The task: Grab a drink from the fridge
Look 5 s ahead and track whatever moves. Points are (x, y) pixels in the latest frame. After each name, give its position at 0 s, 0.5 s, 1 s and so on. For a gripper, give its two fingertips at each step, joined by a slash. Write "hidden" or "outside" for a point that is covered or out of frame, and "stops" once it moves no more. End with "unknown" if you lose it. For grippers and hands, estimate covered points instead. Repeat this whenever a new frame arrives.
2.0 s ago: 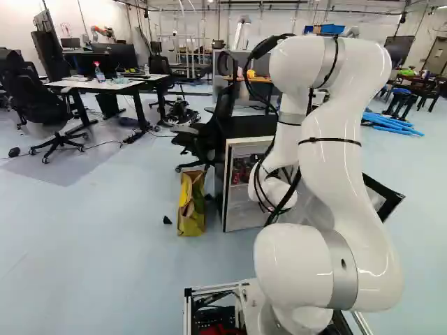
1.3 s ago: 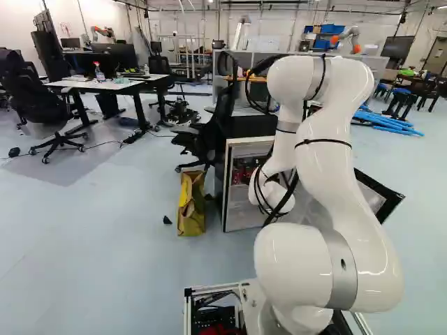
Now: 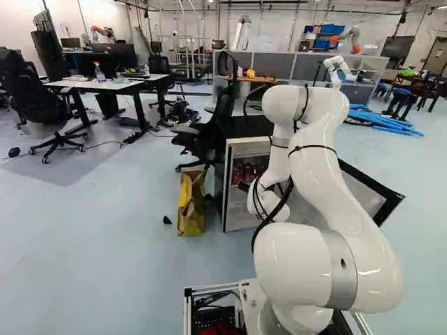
robot's right gripper: (241, 181)/(263, 182) (241, 182)/(263, 183) (243, 180)/(264, 181) (243, 177)/(263, 177) (243, 176)/(262, 177) (244, 177)/(261, 177) (245, 177)/(259, 178) (244, 178)/(257, 178) (242, 177)/(255, 177) stops

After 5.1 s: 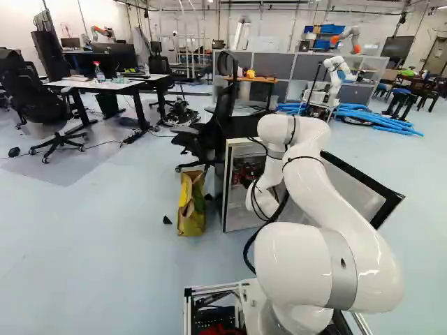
red soda can: (249, 174) (249, 174) (249, 174) (249, 174) (249, 174) (250, 176) (251, 178) (252, 180) (255, 183) (258, 184) (261, 180)
robot's right gripper: (241, 174)/(254, 174) (241, 173)/(253, 173) (241, 172)/(254, 172) (242, 171)/(254, 171) (245, 171)/(251, 171) (245, 171)/(252, 171) (246, 176)/(253, 176) (246, 179)/(254, 179) (248, 180)/(257, 180) (254, 181)/(262, 181) (256, 176)/(265, 177)

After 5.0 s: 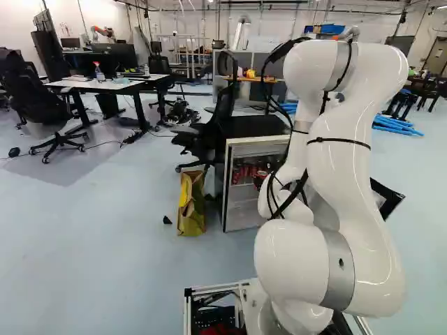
red soda can: (261, 180) (263, 175) (264, 170) (264, 167) (266, 163) (267, 157) (269, 151) (272, 145) (274, 138) (275, 131) (273, 126)
robot's right gripper: (256, 176)/(265, 177) (257, 171)/(266, 171) (258, 165)/(267, 166) (258, 162)/(267, 162) (259, 158)/(268, 158) (260, 153)/(269, 153) (263, 147)/(272, 147) (266, 141)/(276, 141) (268, 134)/(278, 134) (269, 126)/(279, 126) (266, 121)/(276, 121)

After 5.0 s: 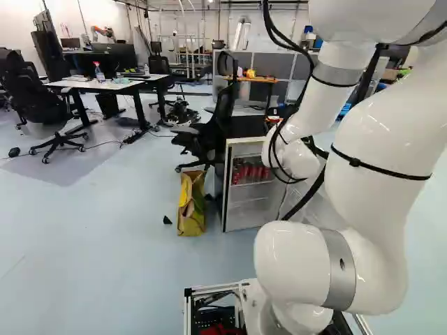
red soda can: (273, 126) (270, 126) (266, 125) (263, 124) (260, 124) stops
robot's right gripper: (266, 121)/(276, 121) (263, 119)/(273, 119) (259, 118)/(268, 118) (257, 119)/(266, 119) (255, 118)/(264, 118) (254, 118)/(262, 118) (253, 118)/(261, 118) (253, 119)/(261, 119) (248, 119)/(268, 120) (246, 120)/(270, 120) (246, 124)/(272, 124)

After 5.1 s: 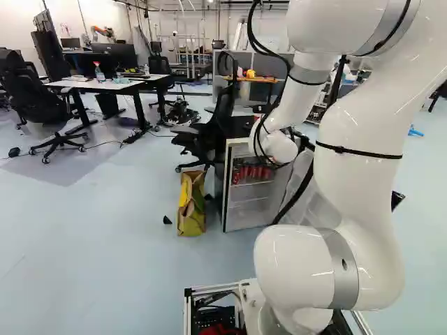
robot's right gripper: (247, 124)/(272, 125) (255, 127)/(282, 128) (265, 127)/(293, 129) (276, 127)/(304, 130) (288, 133)/(317, 137) (303, 135)/(332, 144) (317, 138)/(346, 151) (324, 142)/(352, 159) (328, 143)/(354, 163) (330, 147)/(355, 168) (331, 150)/(353, 172)

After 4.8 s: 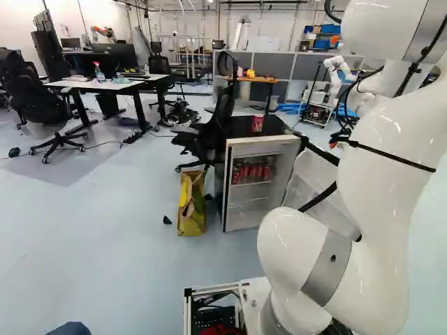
mini fridge door: (333, 202) (333, 202) (333, 202) (333, 202) (333, 202) (333, 202) (333, 202) (331, 203) (325, 204) (318, 205) (309, 206)
robot's right gripper: (331, 149)/(354, 171) (334, 149)/(356, 172) (342, 149)/(364, 170) (341, 152)/(366, 173) (339, 157)/(363, 178) (339, 159)/(364, 179) (339, 161)/(365, 183) (337, 165)/(365, 186) (336, 168)/(364, 190) (331, 170)/(361, 192) (326, 172)/(355, 193)

